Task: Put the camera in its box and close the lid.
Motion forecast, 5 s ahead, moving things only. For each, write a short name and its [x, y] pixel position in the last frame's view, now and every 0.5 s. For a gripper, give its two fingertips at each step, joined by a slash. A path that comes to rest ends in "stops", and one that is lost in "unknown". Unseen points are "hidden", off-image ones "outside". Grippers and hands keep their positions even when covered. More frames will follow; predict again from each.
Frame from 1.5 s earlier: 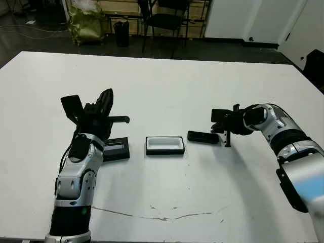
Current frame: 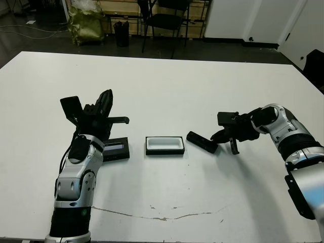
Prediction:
small black camera: [201, 142] [201, 142] [201, 142] [201, 142] [201, 142] [201, 142] [201, 142] [201, 142] [204, 139] [202, 124] [196, 111]
right gripper: [212, 142]/[210, 139] [217, 132]/[217, 129] [223, 122]/[224, 119] [216, 128]/[223, 119] [201, 145]/[217, 125] [198, 149]/[215, 130] [196, 151]/[212, 133] [196, 148]/[203, 138] [200, 143]/[205, 134] [198, 128]/[203, 119] [194, 116]/[198, 106]

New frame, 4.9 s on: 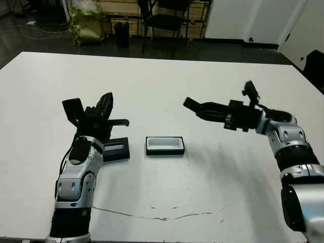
small black camera: [198, 109] [187, 119] [176, 128] [169, 134] [165, 138] [165, 140] [164, 141] [163, 141] [163, 142] stops
left gripper: [108, 93]/[111, 92] [103, 92]/[107, 91] [98, 91]/[102, 90] stops
right gripper: [196, 114]/[200, 104] [185, 124]/[188, 113] [174, 134]/[175, 122] [168, 141]/[167, 128] [165, 145]/[163, 132] [165, 146]/[163, 133] [164, 147]/[162, 134] [163, 147]/[161, 134] [159, 147]/[159, 128] [155, 148]/[155, 119] [163, 119]/[169, 95]

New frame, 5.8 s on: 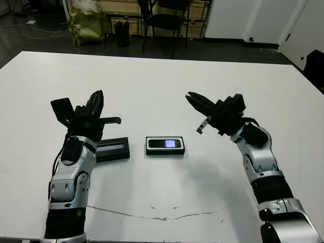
left gripper: [98, 91]/[101, 90] [82, 87]/[86, 88] [70, 86]/[75, 89] [78, 103]/[84, 130] [86, 115]/[90, 147] [94, 123]/[97, 149] [94, 123]/[98, 153] [95, 127]/[99, 155] [98, 130]/[101, 157] [102, 132]/[104, 158] [103, 135]/[106, 161]
right gripper: [185, 96]/[188, 92] [214, 97]/[217, 95] [232, 99]/[236, 97] [233, 99]/[237, 98] [233, 99]/[238, 98] [232, 102]/[236, 101] [232, 103]/[236, 102] [232, 108]/[236, 107] stops

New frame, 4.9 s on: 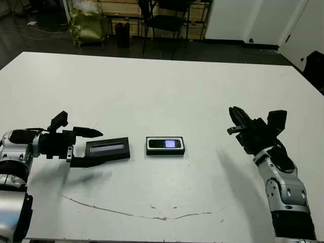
black box lid: [107, 150] [107, 150] [107, 149] [110, 144] [110, 126] [115, 100] [136, 92] [156, 108] [164, 118] [166, 124] [164, 127]
left gripper: [103, 135]/[106, 160] [103, 139]/[106, 163] [100, 137]/[105, 160] [97, 135]/[104, 154] [94, 126]/[103, 138] [98, 106]/[111, 116] [117, 94]/[131, 109] [138, 101]/[145, 120] [147, 108]/[151, 128] [149, 113]/[153, 133] [149, 116]/[152, 136]
right gripper: [230, 107]/[234, 106] [231, 111]/[235, 110] [231, 110]/[235, 109] [231, 109]/[235, 108] [230, 110]/[234, 109] [228, 113]/[232, 112] [225, 117]/[229, 116] [222, 116]/[227, 115] [223, 115]/[227, 115] [224, 114]/[228, 113] [225, 113]/[229, 112]

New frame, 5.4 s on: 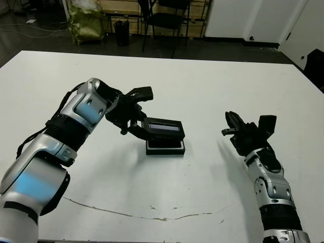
black box lid: [163, 130] [165, 133] [167, 137] [167, 137] [168, 137] [170, 136] [180, 133] [184, 132] [179, 133] [176, 135] [175, 137]
left gripper: [148, 119]/[152, 139] [150, 122]/[153, 142] [151, 125]/[155, 145] [152, 125]/[155, 146] [152, 126]/[156, 147] [155, 124]/[160, 144] [163, 122]/[171, 142] [167, 121]/[175, 141] [163, 122]/[170, 141] [161, 123]/[166, 143] [160, 125]/[164, 145]

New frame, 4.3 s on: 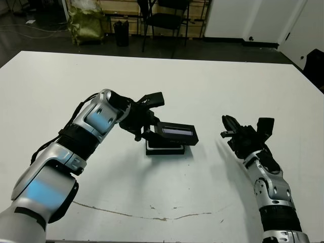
black box lid: [176, 134] [175, 136] [174, 137] [173, 137] [173, 138] [171, 138] [170, 139] [170, 139] [168, 140] [168, 142] [166, 142]
left gripper: [161, 123]/[167, 142] [161, 124]/[165, 144] [160, 125]/[163, 145] [159, 125]/[163, 145] [158, 125]/[162, 146] [155, 127]/[159, 148] [153, 128]/[157, 149] [153, 128]/[157, 149] [151, 129]/[153, 150] stops

